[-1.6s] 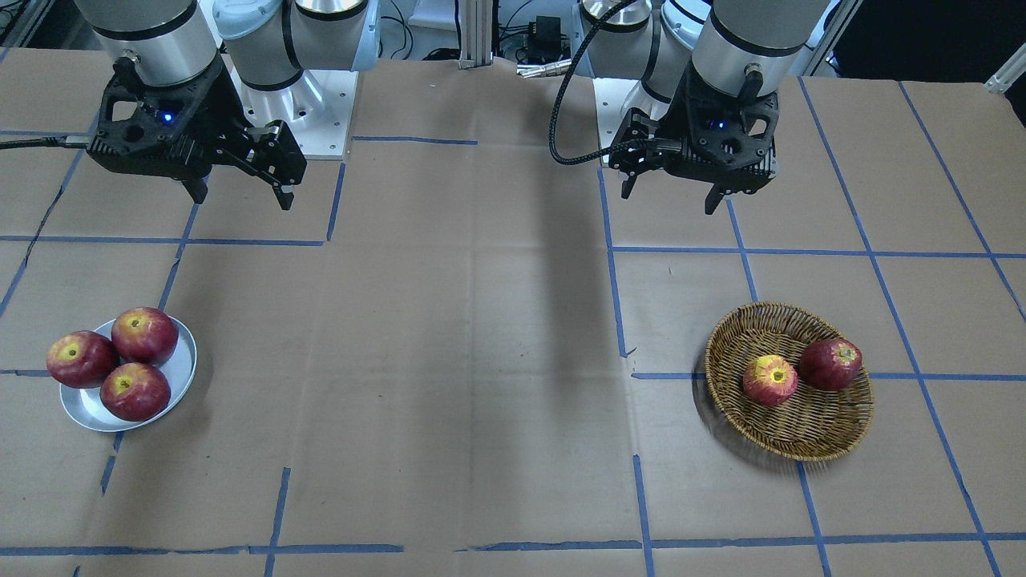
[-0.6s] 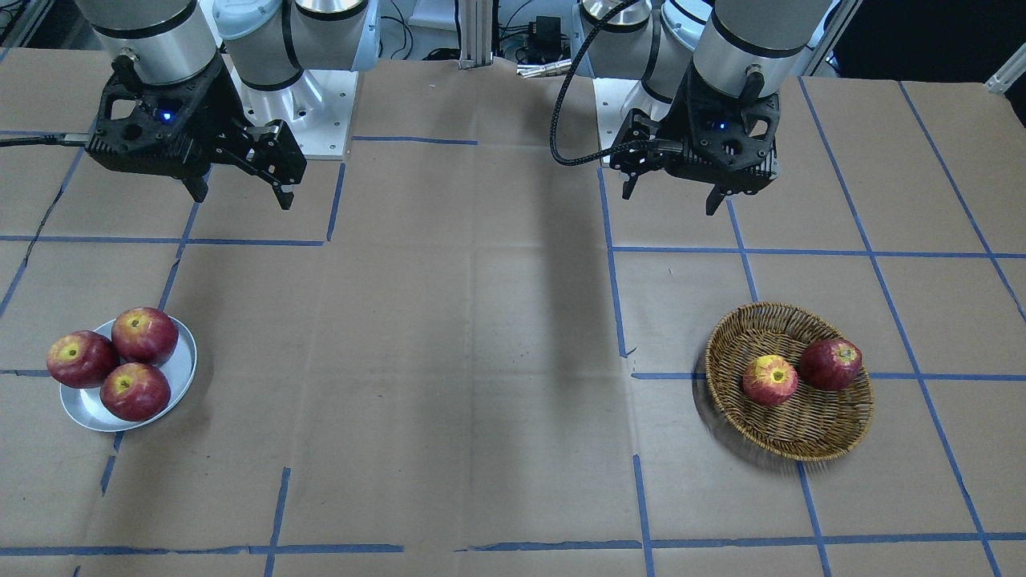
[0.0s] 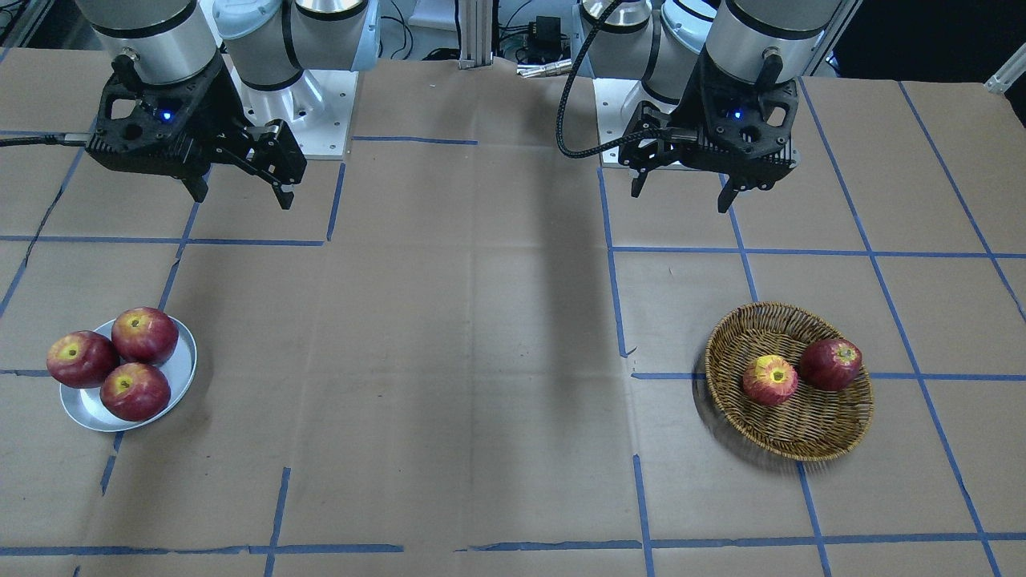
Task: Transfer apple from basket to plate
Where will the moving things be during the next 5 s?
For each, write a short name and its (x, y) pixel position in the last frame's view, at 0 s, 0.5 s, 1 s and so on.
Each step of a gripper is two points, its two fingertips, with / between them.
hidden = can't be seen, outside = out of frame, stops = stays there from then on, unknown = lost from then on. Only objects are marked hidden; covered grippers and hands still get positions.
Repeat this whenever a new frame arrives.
robot's left gripper: (715, 209)/(637, 194) (717, 215)/(639, 202) (715, 219)/(637, 206) (703, 239)/(631, 227) (744, 289)/(681, 270) (801, 337)/(739, 314) (819, 368)/(758, 344) (810, 386)/(752, 361) (798, 392)/(743, 368) (790, 394)/(738, 371) (782, 397)/(748, 382)

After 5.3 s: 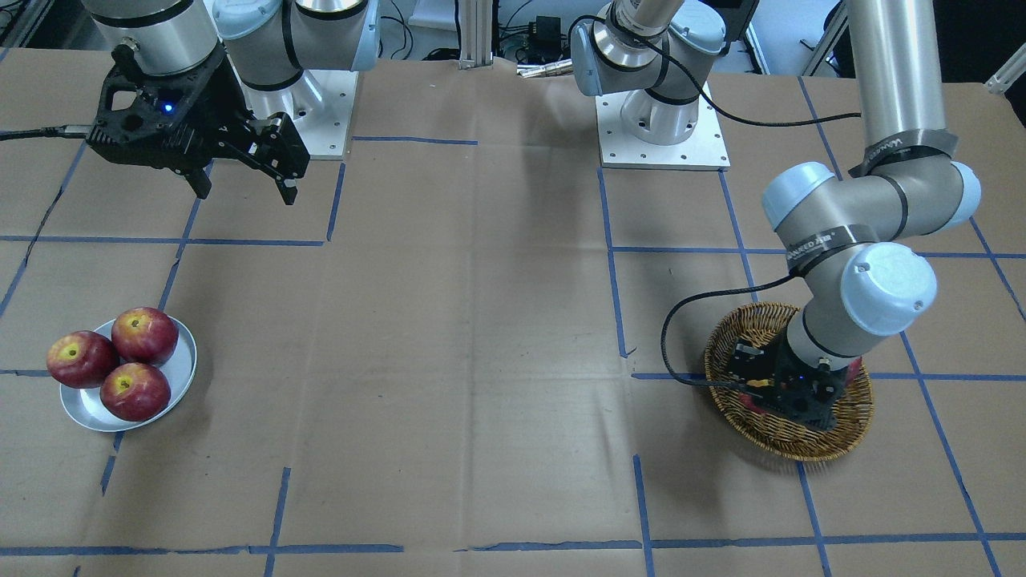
red-yellow apple: (766, 386) (613, 382) (491, 378) (478, 375) (470, 373) stops
robot's left gripper: (750, 394)/(714, 381) (609, 381)/(571, 374) (501, 385)/(466, 378) (492, 375)/(459, 369) (492, 373)/(459, 367) (489, 374)/(456, 368) (487, 378)/(454, 372) (492, 379)/(446, 369) (504, 368)/(445, 357) (604, 278)/(534, 268) (705, 195)/(629, 186)

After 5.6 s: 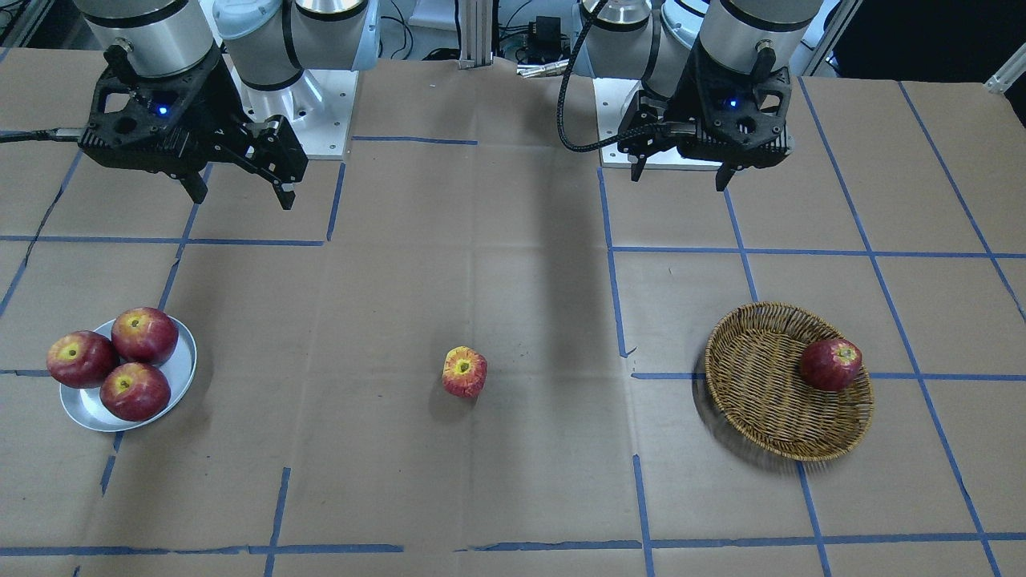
red-yellow apple: (465, 372) (465, 372) (465, 372) (465, 372) (465, 372) (465, 372) (437, 371) (362, 369) (285, 367) (176, 360) (123, 355)
robot's right gripper: (291, 211)/(211, 206) (408, 272)/(327, 267) (482, 338)/(410, 333) (488, 369)/(422, 364) (487, 379)/(426, 374) (492, 376)/(435, 372) (483, 382)/(446, 380) (476, 385)/(440, 382) (322, 363)/(278, 363) (115, 349)/(70, 356) (95, 343)/(55, 352)

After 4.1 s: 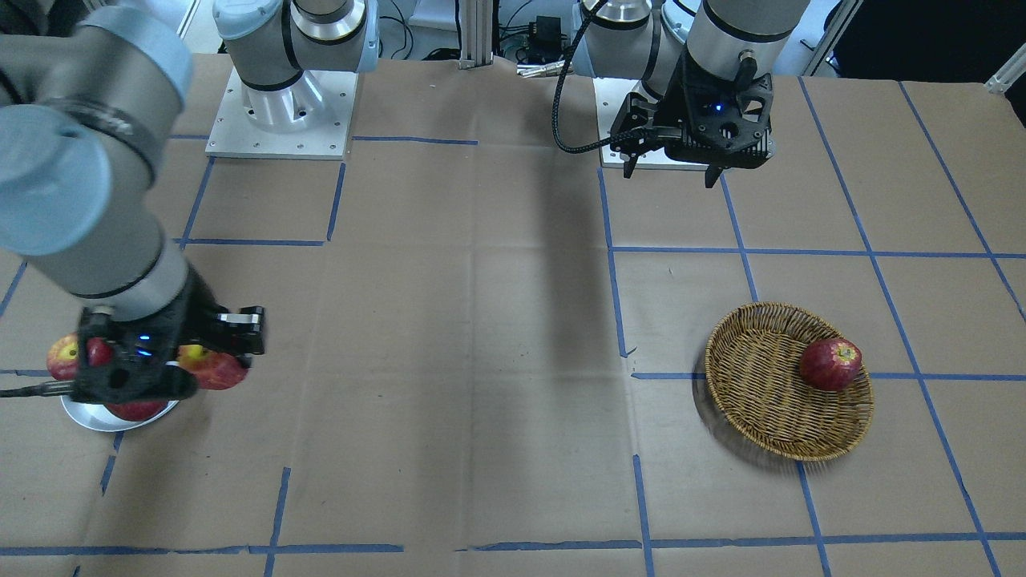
red-yellow apple: (213, 364) (161, 358) (108, 353) (80, 349) (93, 348) stops
robot's right gripper: (254, 360)/(208, 362) (89, 346)/(46, 354) (102, 343)/(63, 352) (113, 345)/(74, 354) (127, 345)/(90, 353) (122, 347)/(77, 355) (91, 330)/(14, 342) (123, 276)/(38, 286) (259, 207)/(175, 213) (306, 193)/(225, 201) (296, 197)/(215, 204)

